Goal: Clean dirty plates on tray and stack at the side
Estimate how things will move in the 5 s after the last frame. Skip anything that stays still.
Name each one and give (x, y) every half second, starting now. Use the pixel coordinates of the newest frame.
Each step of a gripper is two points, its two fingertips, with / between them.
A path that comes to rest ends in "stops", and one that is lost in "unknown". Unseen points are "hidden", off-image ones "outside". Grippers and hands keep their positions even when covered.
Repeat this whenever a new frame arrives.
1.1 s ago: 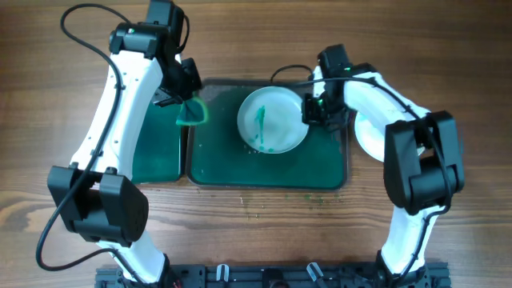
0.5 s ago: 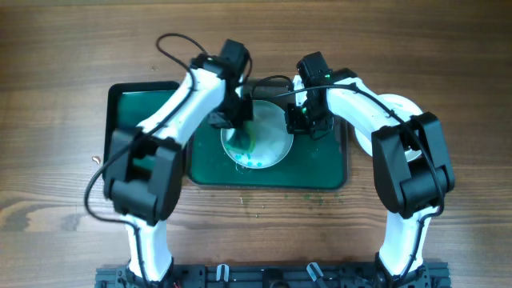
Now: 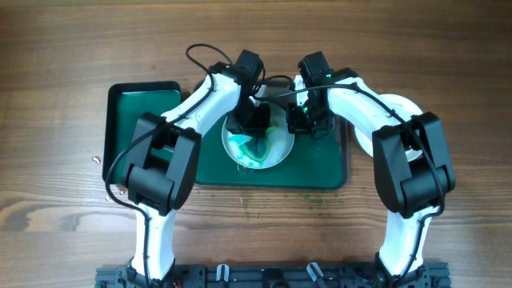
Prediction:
white plate with green smears: (258, 135) (252, 133) (255, 138) (252, 132) (267, 130) (285, 116) (305, 93) (335, 101) (367, 116) (393, 129) (392, 128)
green sponge: (256, 145) (240, 134) (269, 142) (230, 136) (212, 116) (205, 108) (205, 108) (205, 108) (205, 108) (197, 109) (161, 116)
robot's left gripper: (264, 135)/(264, 135) (230, 127)/(230, 127) (271, 134)/(271, 134) (221, 127)/(221, 127) (201, 95)/(201, 95) (201, 94)/(201, 94) (201, 94)/(201, 94) (201, 95)/(201, 95) (201, 96)/(201, 95) (201, 96)/(201, 96) (154, 100)/(154, 100)
robot's right gripper: (291, 131)/(291, 131) (287, 130)/(287, 130) (288, 131)/(288, 131) (287, 130)/(287, 130) (296, 126)/(296, 126) (324, 104)/(324, 104) (327, 91)/(328, 91) (318, 111)/(319, 111) (410, 120)/(411, 120) (419, 141)/(425, 146) (379, 105)/(398, 114)

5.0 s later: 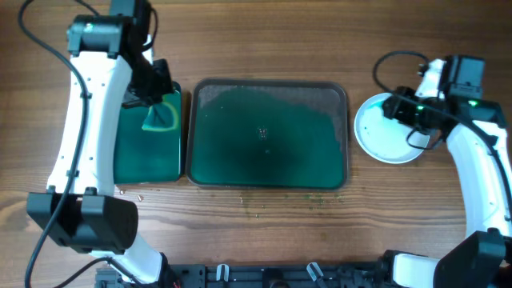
green sponge: (161, 116) (144, 140) (142, 133) stops
robot's left gripper: (154, 100)/(154, 100) (131, 132)/(153, 127) (107, 123)/(149, 110) (108, 123)/(149, 110) (108, 123)/(150, 110) (108, 123)/(150, 110) (108, 113)/(151, 102) (126, 114)/(173, 114) (136, 150)/(179, 151) stops
robot's right gripper: (379, 105)/(398, 114) (349, 112)/(376, 117) (364, 115)/(406, 118) (396, 120)/(440, 132) (367, 144)/(405, 142) (360, 149)/(397, 146) stops

